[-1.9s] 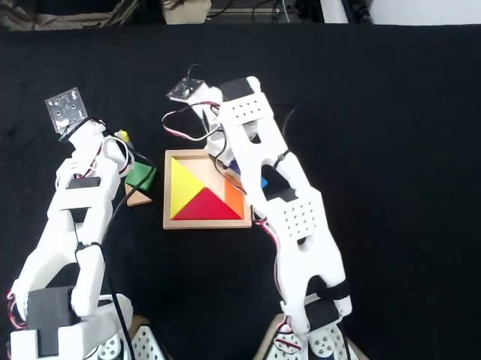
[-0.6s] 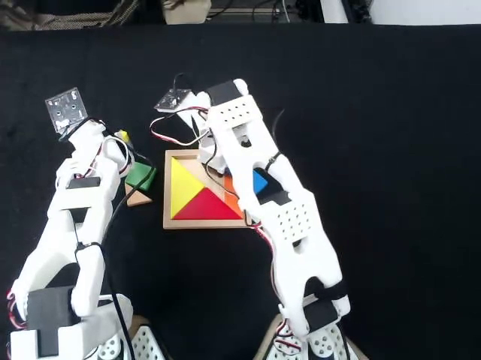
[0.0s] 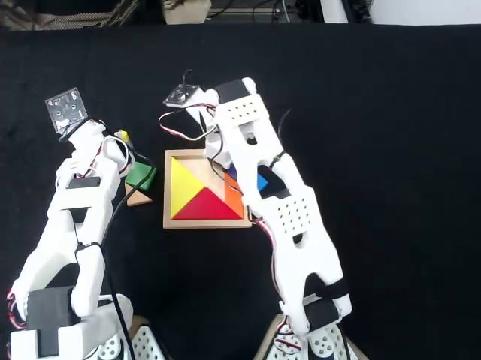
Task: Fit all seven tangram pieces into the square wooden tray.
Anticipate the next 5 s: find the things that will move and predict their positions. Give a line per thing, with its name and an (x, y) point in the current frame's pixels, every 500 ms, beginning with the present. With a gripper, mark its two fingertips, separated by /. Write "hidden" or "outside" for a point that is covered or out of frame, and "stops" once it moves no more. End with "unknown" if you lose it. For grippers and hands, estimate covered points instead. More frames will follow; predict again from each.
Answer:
left gripper: (118, 135)/(125, 133) (118, 135)/(125, 133) (129, 135)/(136, 133) (120, 155)/(134, 153) (114, 180)/(135, 174) (119, 202)/(140, 187) (119, 208)/(141, 189) (121, 211)/(142, 189) (122, 213)/(141, 190) (121, 213)/(139, 190) (124, 210)/(140, 190)
right gripper: (227, 166)/(242, 157) (232, 144)/(247, 137) (285, 132)/(301, 127) (318, 150)/(333, 149) (323, 160)/(338, 160) (323, 161)/(338, 161) (321, 162)/(336, 161) (319, 162)/(334, 161) stops

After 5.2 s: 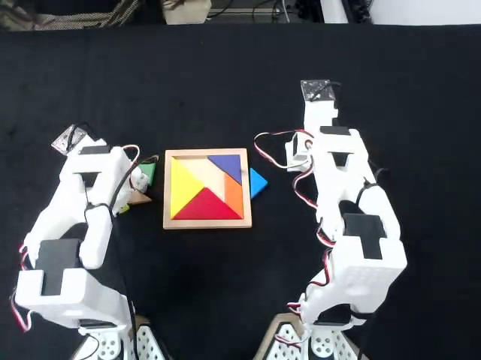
small tan triangle: (137, 196) (135, 195) (132, 191) hidden hidden hidden hidden (218, 185) stops
left gripper: (125, 209)/(140, 190) (123, 209)/(138, 189) (119, 196)/(139, 187) (186, 184)/(204, 186) (201, 184)/(220, 189) (205, 182)/(233, 181) (211, 182)/(242, 183) (210, 179)/(241, 181) (188, 165)/(220, 160) (170, 154)/(201, 147) (152, 145)/(185, 139)
right gripper: (316, 163)/(331, 162) (316, 163)/(331, 162) (316, 163)/(331, 162) (337, 162)/(352, 164) stops

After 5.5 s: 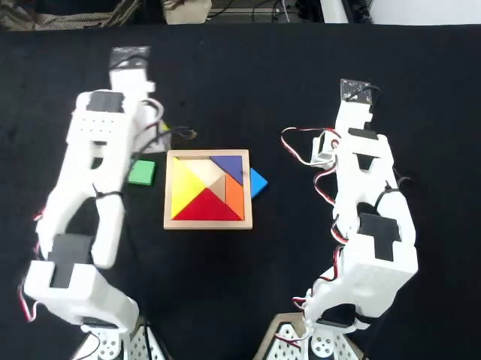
green square: (141, 173) (141, 173) (140, 173) (139, 173) (141, 175) (144, 178) (186, 172) (199, 171) (206, 175) stops
left gripper: (135, 135)/(168, 130) (119, 167)/(157, 164) (120, 174)/(156, 172) (125, 173)/(158, 173) (128, 175)/(159, 176) (132, 177)/(160, 178) (176, 167)/(201, 179) (190, 165)/(213, 181) (194, 166)/(222, 184) (192, 167)/(223, 183) (191, 168)/(211, 178)

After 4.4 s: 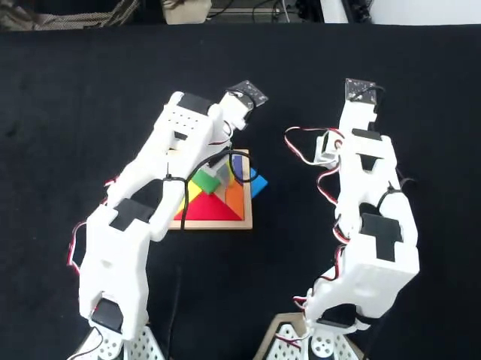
left gripper: (193, 166)/(228, 185) (190, 169)/(211, 178) (191, 167)/(210, 175) (189, 163)/(205, 171) (190, 167)/(208, 176) (193, 168)/(212, 177) (190, 172)/(208, 182) (189, 170)/(206, 180) (177, 154)/(196, 159) (173, 152)/(192, 156) (173, 158)/(190, 164)

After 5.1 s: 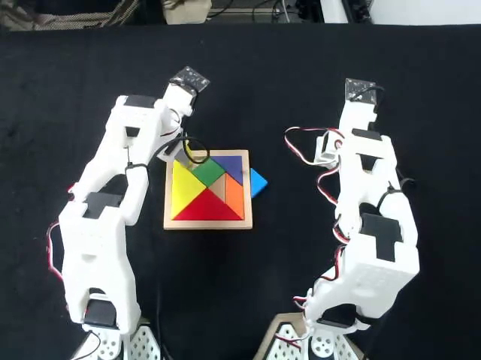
left gripper: (172, 160)/(189, 166) (168, 164)/(185, 172) (173, 161)/(191, 169) (177, 153)/(194, 161) (174, 145)/(195, 147) (159, 140)/(187, 130) (139, 149)/(163, 136) (118, 161)/(134, 148) (110, 166)/(123, 153) stops
right gripper: (344, 161)/(359, 164) (344, 161)/(359, 164) (344, 161)/(359, 164) (344, 161)/(359, 164) (341, 159)/(356, 161) (332, 155)/(347, 156) (305, 159)/(319, 159) (273, 166)/(287, 164) (266, 166)/(280, 163) (269, 168)/(283, 163) (264, 177)/(277, 170)

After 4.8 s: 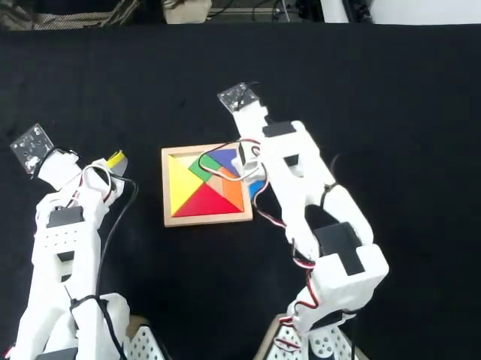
small blue triangle: (256, 184) (265, 182) (275, 181) (284, 180) (284, 180) (284, 181) (284, 181) (283, 182) (285, 183) (286, 186) hidden
right gripper: (260, 177)/(274, 170) (269, 176)/(283, 169) (279, 175)/(293, 169) (288, 174)/(302, 168) (286, 174)/(301, 168) (285, 173)/(300, 166) (284, 171)/(300, 164) (282, 174)/(298, 167) (295, 175)/(310, 168) (306, 168)/(322, 160) (298, 178)/(311, 166)

